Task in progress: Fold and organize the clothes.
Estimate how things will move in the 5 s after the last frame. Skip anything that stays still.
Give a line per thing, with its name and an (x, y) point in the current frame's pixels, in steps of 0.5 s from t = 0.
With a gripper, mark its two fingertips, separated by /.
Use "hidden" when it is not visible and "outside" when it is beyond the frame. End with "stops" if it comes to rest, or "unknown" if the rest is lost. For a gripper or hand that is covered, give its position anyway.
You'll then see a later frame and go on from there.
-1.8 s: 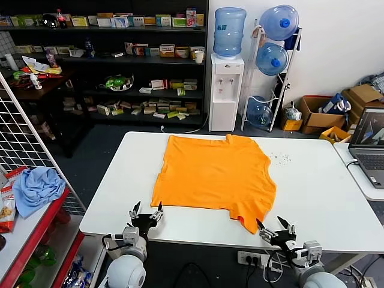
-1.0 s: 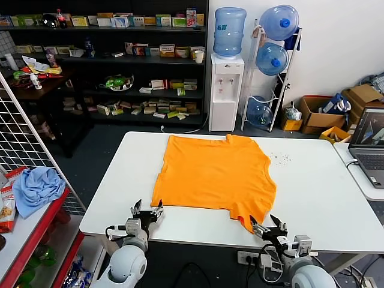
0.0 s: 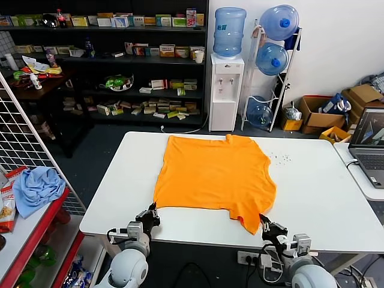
orange T-shirt: (217, 178) (220, 185) (223, 192) (222, 187) (221, 182) (221, 182) (221, 182) (220, 183) (218, 187) (218, 197) (218, 200)
robot's left gripper: (154, 202)/(155, 202) (150, 207)/(152, 207) (150, 213)/(151, 214) (152, 198)/(154, 198) (155, 188)/(157, 188) (151, 191)/(160, 192) (144, 199)/(164, 201) (151, 201)/(161, 202) (152, 206)/(154, 206) (150, 218)/(152, 218) (140, 216)/(154, 219)
robot's right gripper: (263, 216)/(261, 216) (276, 227)/(275, 227) (285, 227)/(283, 228) (285, 204)/(283, 204) (278, 190)/(276, 191) (283, 194)/(271, 198) (292, 207)/(271, 213) (286, 215)/(277, 218) (287, 220)/(285, 221) (291, 231)/(289, 232) (299, 218)/(285, 222)

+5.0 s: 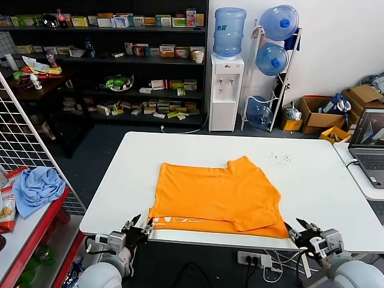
orange T-shirt: (218, 200) (218, 200) (218, 200) (218, 200) (218, 200) (218, 200) (217, 199) (216, 201) (216, 208) (217, 212) (217, 212)
robot's left gripper: (140, 216)/(154, 219) (140, 196)/(161, 200) (149, 173)/(169, 175) (154, 162)/(172, 162) (156, 165)/(174, 165) (160, 169)/(169, 169) (161, 170)/(163, 170) (155, 169)/(156, 169) (151, 189)/(153, 189) (154, 207)/(157, 207) (147, 207)/(162, 210)
robot's right gripper: (299, 218)/(285, 222) (299, 196)/(278, 201) (281, 173)/(263, 176) (269, 167)/(252, 170) (261, 167)/(245, 169) (254, 170)/(248, 172) (254, 170)/(253, 170) (265, 173)/(264, 173) (277, 198)/(275, 198) (277, 213)/(271, 215) (282, 214)/(264, 221)

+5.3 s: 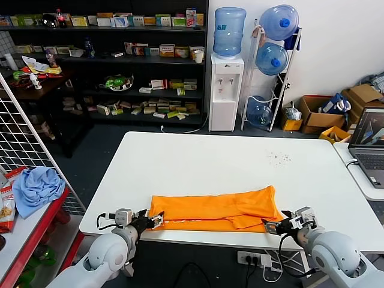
orange T-shirt: (217, 212) (215, 211) (206, 209) (171, 202) (170, 202) (178, 204) (185, 205) stops
robot's left gripper: (146, 211)/(164, 213) (154, 212)/(160, 213) (149, 207)/(151, 207) (114, 188)/(116, 188) (118, 180)/(120, 180) (160, 183)/(162, 183) (193, 193)/(195, 193) (206, 198)/(219, 199) (184, 193)/(205, 195) (154, 191)/(173, 192) (148, 196)/(165, 196)
robot's right gripper: (283, 214)/(262, 222) (281, 215)/(260, 223) (279, 213)/(258, 221) (281, 208)/(260, 216) (290, 202)/(267, 208) (302, 192)/(278, 196) (303, 189)/(279, 192) (302, 188)/(278, 190) (301, 189)/(277, 192) (297, 194)/(274, 198) (299, 196)/(276, 200)

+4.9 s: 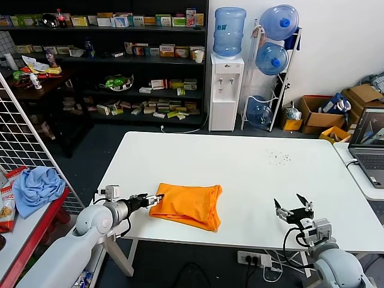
orange T-shirt: (188, 205) (188, 205) (190, 206) (186, 205) (159, 199) (116, 187) (76, 175) (75, 175) (99, 185) (123, 194) (164, 196)
robot's left gripper: (147, 194)/(165, 195) (153, 199)/(169, 200) (161, 204)/(170, 204) (166, 202)/(168, 202) (142, 195)/(143, 195) (97, 181)/(99, 182) (59, 161)/(61, 162) (58, 159)/(60, 161) (100, 176)/(102, 177) (140, 193)/(142, 193) (183, 193)/(185, 194)
robot's right gripper: (298, 196)/(275, 200) (299, 196)/(276, 200) (299, 195)/(276, 199) (298, 194)/(275, 198) (292, 193)/(269, 197) (283, 193)/(261, 198) (276, 192)/(254, 197) (276, 195)/(254, 200) (280, 199)/(258, 203) (284, 198)/(261, 203) (290, 198)/(267, 202)

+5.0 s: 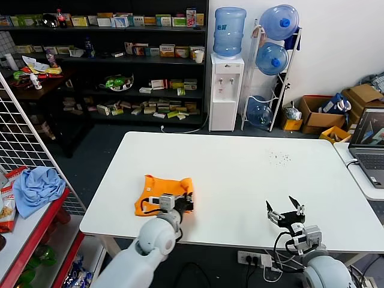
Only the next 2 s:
orange T-shirt: (164, 196) (203, 193) (212, 194) stops
robot's left gripper: (183, 193)/(185, 194) (222, 186)/(227, 186) (207, 177)/(224, 177) (155, 181)/(176, 185) (143, 178)/(165, 184)
robot's right gripper: (290, 198)/(267, 202) (295, 196)/(271, 200) (298, 194)/(275, 198) (303, 192)/(279, 196) (306, 190)/(281, 194)

